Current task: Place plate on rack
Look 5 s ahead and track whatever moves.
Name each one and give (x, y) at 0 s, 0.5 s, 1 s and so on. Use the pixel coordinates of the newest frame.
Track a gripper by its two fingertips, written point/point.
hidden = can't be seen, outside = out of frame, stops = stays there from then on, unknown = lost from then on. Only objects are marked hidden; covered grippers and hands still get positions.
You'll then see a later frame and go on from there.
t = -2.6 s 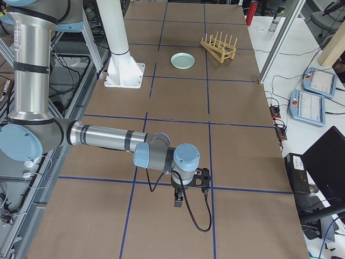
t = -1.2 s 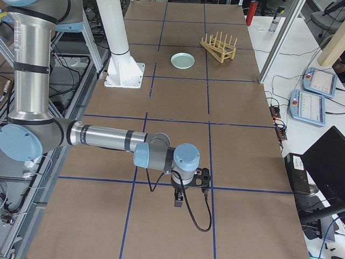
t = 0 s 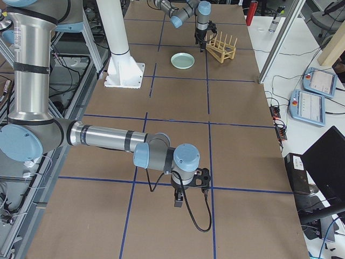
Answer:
pale green plate: (183, 60) (183, 60) (183, 60) (183, 60) (183, 60) (184, 60) (186, 60) (199, 45) (211, 29) (223, 18) (231, 18)
robot's left gripper: (196, 47)/(200, 54) (189, 59)/(193, 66) (187, 64)/(190, 69) (187, 67)/(189, 70) (188, 68)/(188, 69) (188, 68)/(188, 69) (191, 63)/(191, 63) (204, 48)/(204, 48) (218, 24)/(218, 24) (226, 14)/(226, 14) (237, 12)/(237, 12)

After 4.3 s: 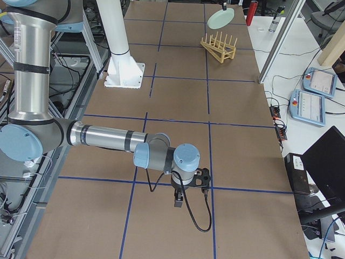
pale green plate: (220, 18) (230, 18) (233, 18) (235, 19) (236, 20) (233, 25) (231, 30) (230, 34) (228, 38) stops
robot's left gripper: (224, 14)/(224, 14) (233, 13)/(233, 13) (242, 7)/(242, 7) (237, 11)/(237, 11) (236, 16)/(236, 16) (234, 22)/(234, 22) (231, 24)/(231, 24) (227, 29)/(227, 29) (226, 31)/(226, 30) (226, 28)/(229, 22) (222, 22)/(225, 20)

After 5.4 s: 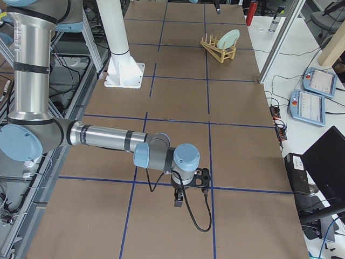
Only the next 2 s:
robot's left gripper: (216, 15)/(217, 17) (208, 5)/(206, 10) (200, 1)/(199, 5) outside/(198, 1) outside

